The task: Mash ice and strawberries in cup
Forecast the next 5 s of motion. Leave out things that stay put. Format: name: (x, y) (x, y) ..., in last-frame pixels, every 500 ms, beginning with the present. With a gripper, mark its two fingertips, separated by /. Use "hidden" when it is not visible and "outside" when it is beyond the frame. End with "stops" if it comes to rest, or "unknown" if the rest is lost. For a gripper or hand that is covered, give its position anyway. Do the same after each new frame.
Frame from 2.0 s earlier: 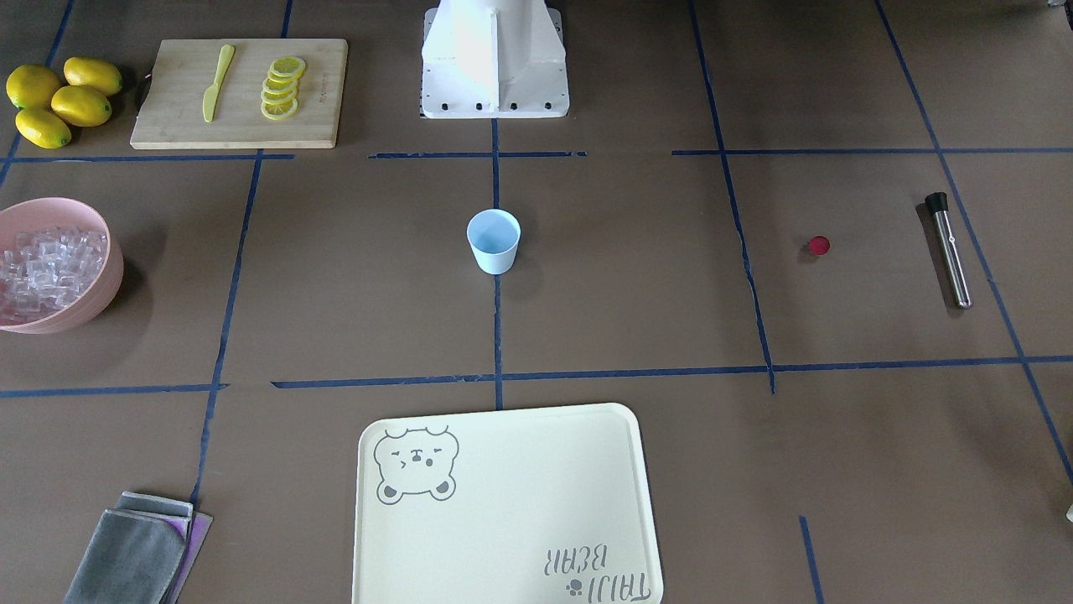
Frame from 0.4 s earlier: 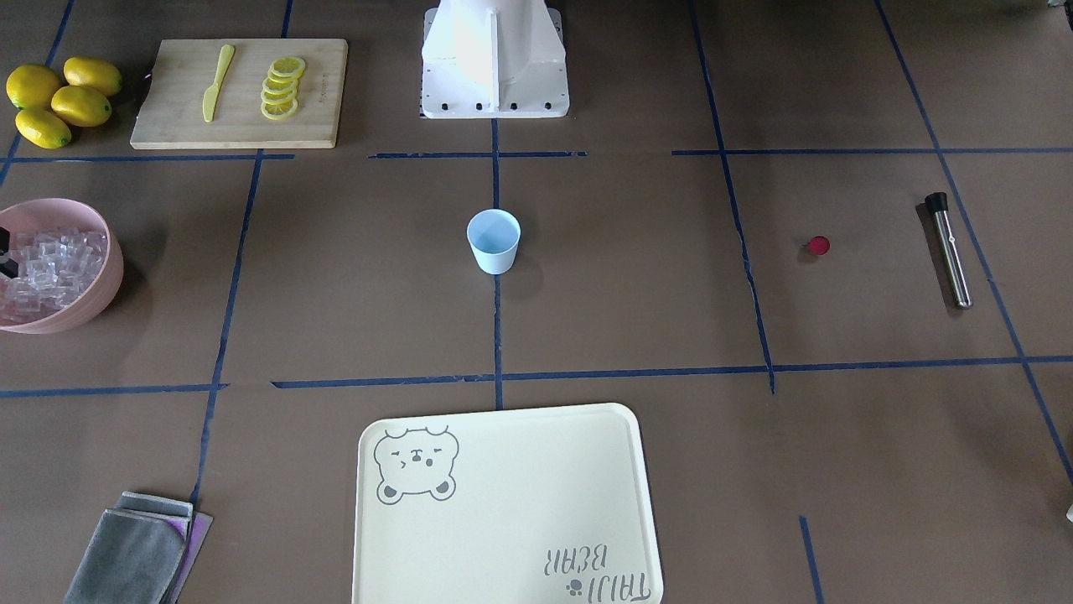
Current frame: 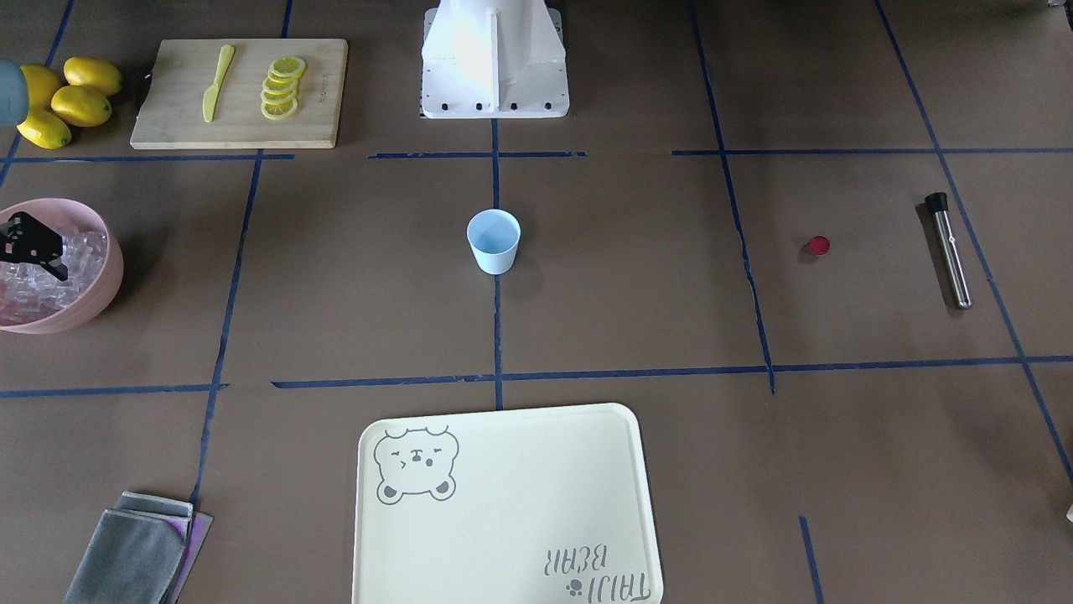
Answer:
clear ice cube: (33, 277) (33, 277) (33, 277) (33, 277) (37, 279) (74, 302) (208, 300) (381, 243) (478, 212) (484, 210) (490, 208)
robot's right gripper: (65, 276)/outside (66, 274)/(6, 294) (69, 269)/(15, 287) (62, 273)/(30, 284) (47, 276)/(27, 282) (55, 300)/(34, 305) (233, 303)/(213, 308) (428, 252)/(409, 253) (497, 200)/(479, 200) (501, 202)/(484, 202) (500, 210)/(480, 209)

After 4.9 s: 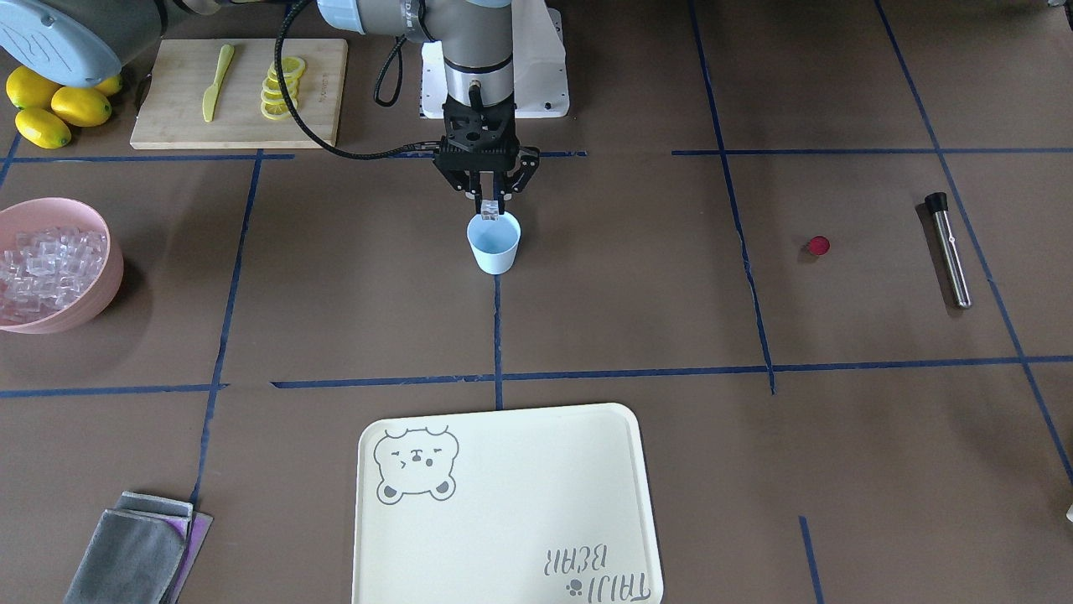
robot's right gripper: (500, 209)/(481, 209) (515, 208)/(468, 207) (480, 233)/(415, 232) (285, 255)/(210, 265) (113, 231)/(34, 247) (54, 217)/outside (71, 236)/(11, 247) (82, 240)/(33, 248) (79, 240)/(35, 247) (76, 241)/(41, 246) (69, 242)/(50, 245)

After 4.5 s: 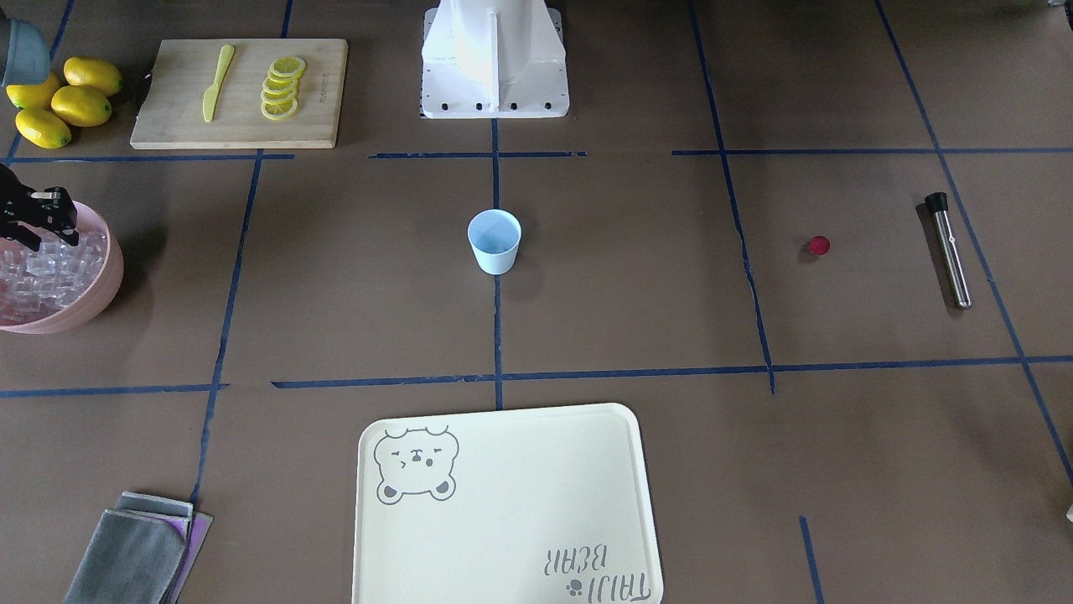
clear ice cube: (52, 247) (69, 245) (86, 243) (126, 240) (260, 230) (394, 220) (509, 214) (503, 230) (497, 247) stops
robot's right gripper: (76, 241)/(41, 246) (70, 242)/(49, 245) (71, 232)/(52, 236) (143, 237)/(122, 241) (344, 228)/(325, 231) (498, 210)/(480, 210) (516, 204)/(500, 204) (511, 210)/(490, 209) (518, 212)/(461, 210) (363, 229)/(293, 234) (121, 217)/(39, 232)

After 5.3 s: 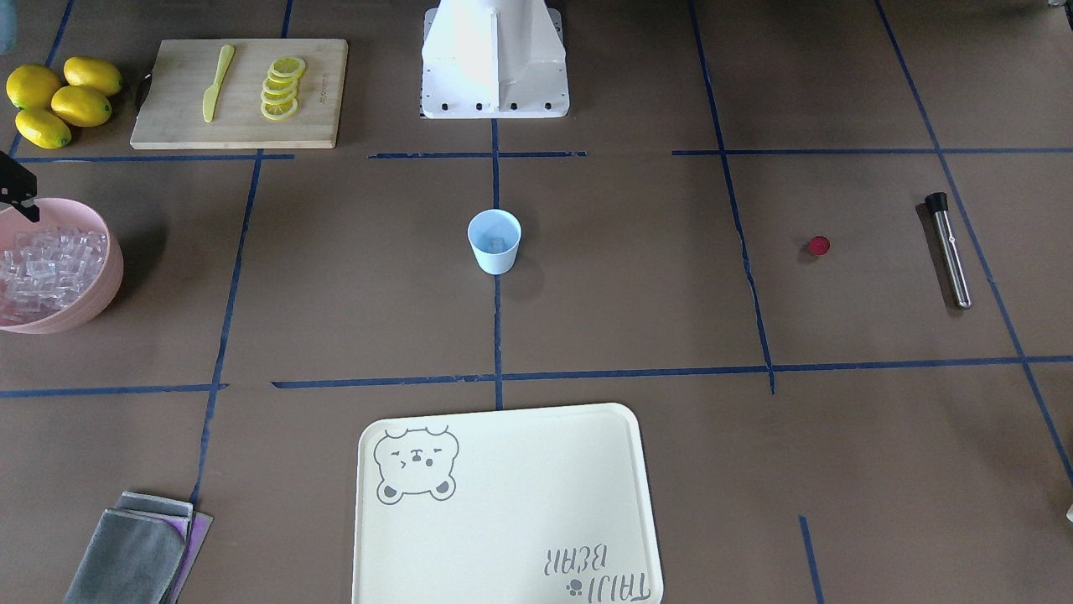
clear ice cube: (37, 272) (37, 272) (37, 272) (37, 272) (37, 272) (37, 272) (56, 278) (195, 260) (355, 239) (461, 225) hidden
robot's right gripper: (39, 218)/outside (33, 244)/outside (55, 246)/outside (59, 260)/(13, 272) (58, 263)/(18, 273) (51, 267)/(32, 272) (69, 271)/(48, 276) (202, 282)/(182, 287) (387, 244)/(369, 246) (491, 219)/(474, 219) (501, 217)/(483, 216)

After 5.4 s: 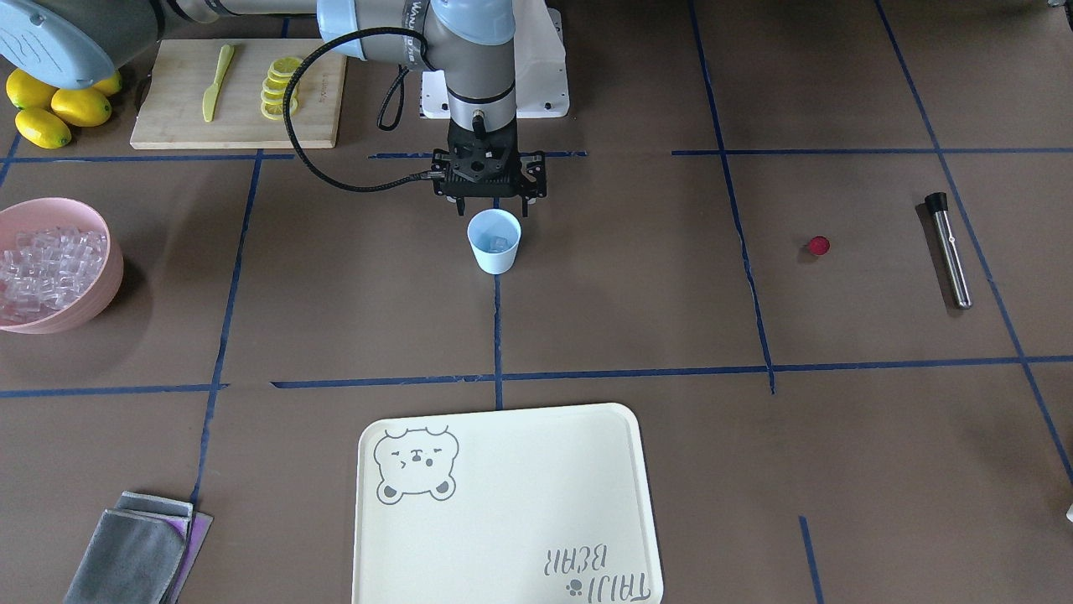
red strawberry: (818, 245) (818, 245) (818, 245) (818, 245) (818, 245) (818, 245) (818, 245) (818, 245) (818, 245) (816, 245) (776, 243)
robot's left gripper: outside outside outside outside outside (1025, 226)/(958, 212) (925, 245)/(866, 238) (865, 258)/(812, 252) (848, 255)/(798, 248) (827, 254)/(806, 251) (809, 251)/(790, 248)
robot's right gripper: (521, 212)/(466, 211) (490, 244)/(425, 243) (262, 316)/(181, 326) outside outside outside stops

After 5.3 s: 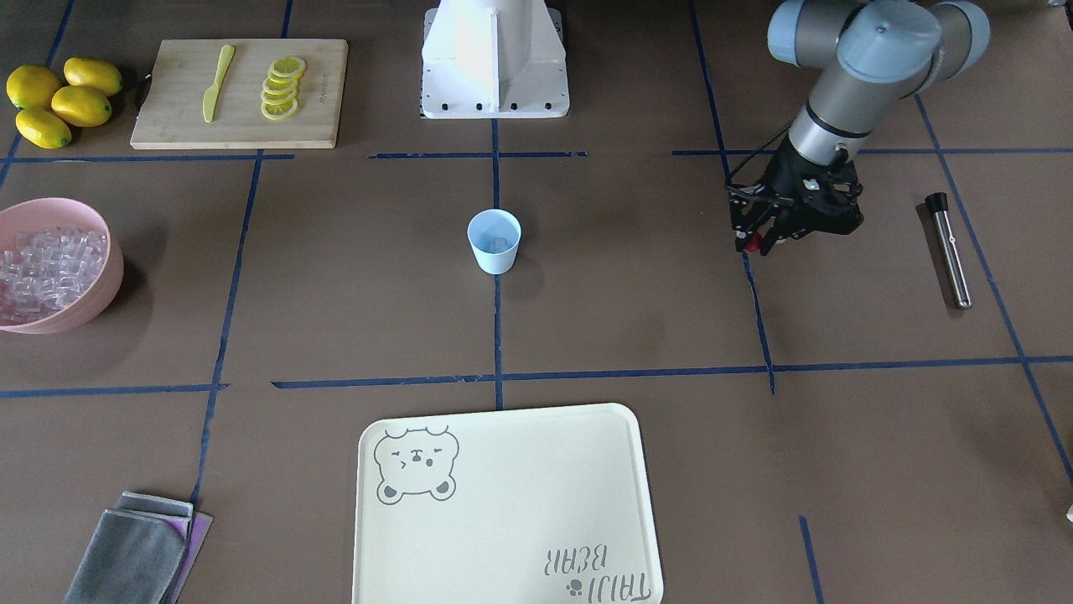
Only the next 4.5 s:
red strawberry: (751, 242) (649, 229) (547, 216) (493, 217) (491, 234) (488, 250) stops
robot's left gripper: (759, 251)/(739, 247) (643, 219)/(620, 218) (536, 222)/(513, 222) (506, 217)/(482, 218) (524, 205)/(465, 206) (639, 237)/(574, 228) (925, 282)/(850, 262) outside/(1061, 234) outside/(1061, 216) (1055, 245)/(997, 239)

